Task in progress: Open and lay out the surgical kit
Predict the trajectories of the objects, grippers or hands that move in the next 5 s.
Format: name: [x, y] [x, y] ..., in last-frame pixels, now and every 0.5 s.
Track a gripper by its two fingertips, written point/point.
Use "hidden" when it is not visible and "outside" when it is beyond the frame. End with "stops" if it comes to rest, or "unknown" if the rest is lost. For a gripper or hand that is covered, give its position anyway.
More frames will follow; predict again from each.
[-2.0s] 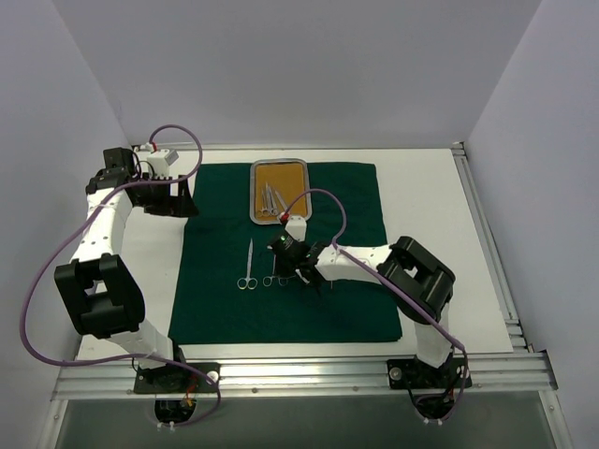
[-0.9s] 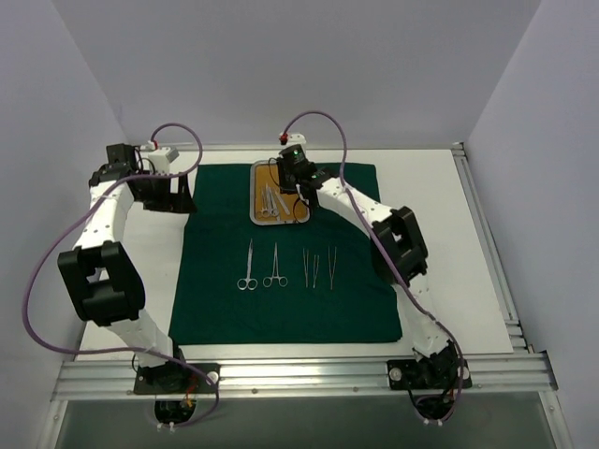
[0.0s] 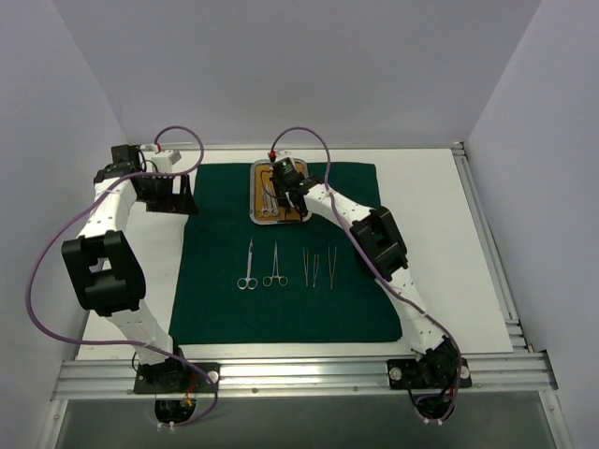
robot's left gripper: [175, 211]/[198, 212] [175, 211]/[198, 212] [176, 211]/[199, 212] [176, 211]/[199, 212] [176, 211]/[199, 212] [176, 211]/[199, 212] [176, 211]/[199, 212] [176, 211]/[199, 212] [175, 211]/[198, 212] [177, 211]/[199, 212] [228, 206]/[243, 209]

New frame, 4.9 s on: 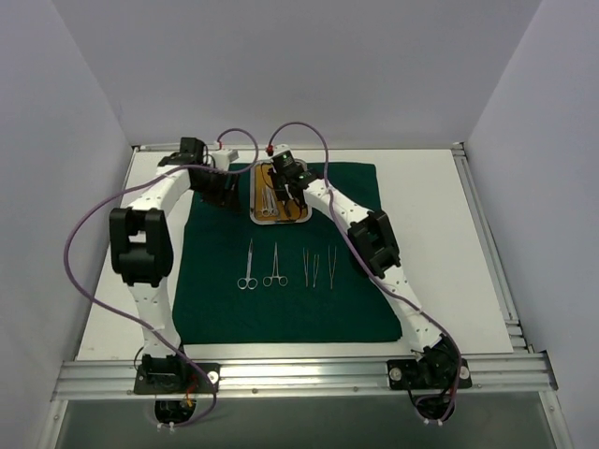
robot's left gripper: [224, 206]/[240, 209] [239, 207]/[252, 209] [250, 205]/[257, 206] stops
robot's right gripper: [278, 194]/[280, 194] [278, 195]/[278, 195] [275, 193]/[275, 193] [269, 195]/[269, 195] [270, 198]/[270, 198] [268, 199]/[270, 199] [268, 199]/[271, 199] [272, 203]/[275, 203] [271, 201]/[273, 201] [273, 198]/[273, 198] [263, 198]/[266, 197]

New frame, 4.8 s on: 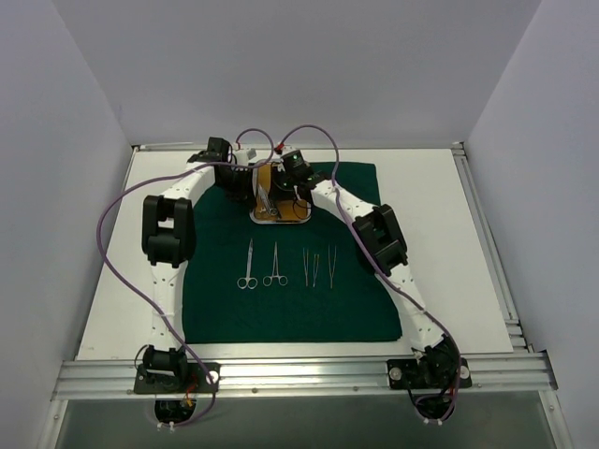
flat steel scalpel handle: [272, 201] [270, 201] [270, 201] [277, 200] [291, 193] [322, 206] [343, 238] [348, 263] [347, 267] stops
robot's right gripper: [268, 198]/[270, 197] [262, 198]/[263, 198] [266, 198]/[266, 198] [275, 194]/[275, 194] [287, 184]/[287, 184] [314, 167]/[314, 167] [347, 230]/[347, 230] [347, 256]/[347, 256] [348, 260]/[348, 260] [350, 259]/[353, 261] [353, 257]/[355, 258]

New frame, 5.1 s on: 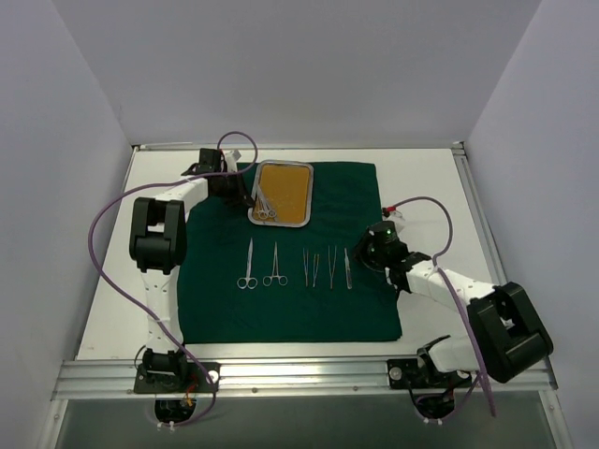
robot's right gripper: [351, 253]/[352, 253] [354, 273]/[354, 273] [355, 280]/[355, 280] [349, 278]/[349, 278] [355, 257]/[355, 257] [283, 194]/[288, 194] [256, 200]/[258, 200] [262, 205]/[265, 204] [261, 204]/[264, 203] [263, 203]/[263, 203] [263, 198]/[264, 198]

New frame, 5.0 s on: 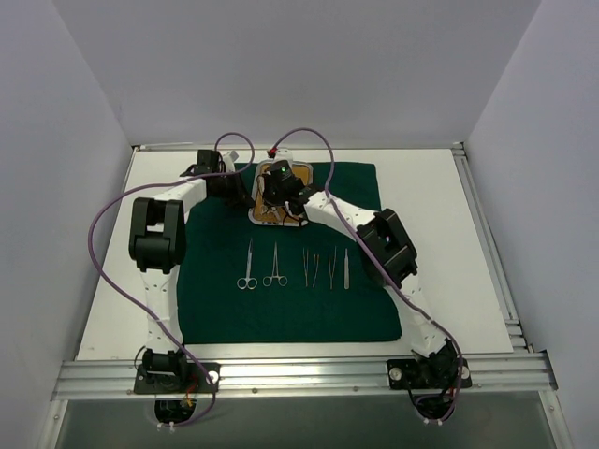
steel scissors: [268, 199] [281, 194] [267, 219] [241, 246] [228, 260] [227, 264] [225, 268] stops
robot's left gripper: [254, 204]/[255, 204] [251, 204]/[255, 202] [241, 194]/[251, 192] [205, 174]/[217, 171] [201, 195]/[212, 192] [203, 196]/[213, 192] [204, 195]/[214, 190] [206, 194]/[214, 191] [232, 187]/[242, 186] [245, 202]/[254, 201] [245, 202]/[254, 201]
robot's right gripper: [263, 196]/[264, 196] [278, 195]/[278, 195] [268, 219]/[268, 219] [232, 255]/[233, 255] [223, 262]/[224, 262] [222, 271]/[223, 271] [221, 271]/[225, 271] [214, 258]/[219, 258] [263, 182]/[264, 182] [270, 205]/[272, 204] [266, 202]/[269, 201]

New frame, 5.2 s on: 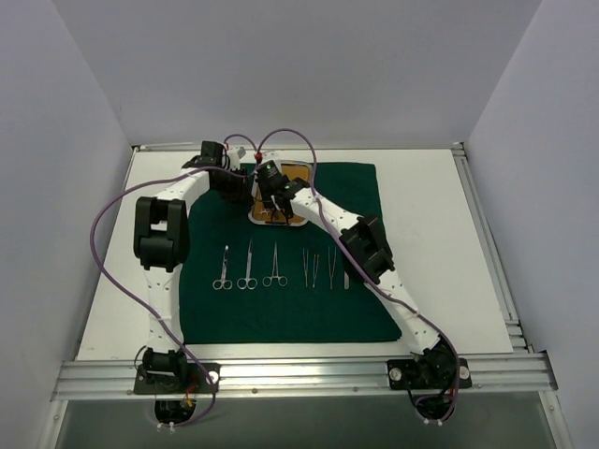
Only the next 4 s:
flat steel scalpel handle: hidden hidden hidden hidden [314, 204] [351, 256] [356, 269] stops
robot's right gripper: [268, 201]/[269, 200] [272, 199]/[273, 199] [275, 197]/[276, 197] [274, 185]/[274, 185] [306, 193]/[306, 193] [357, 266]/[357, 266] stops

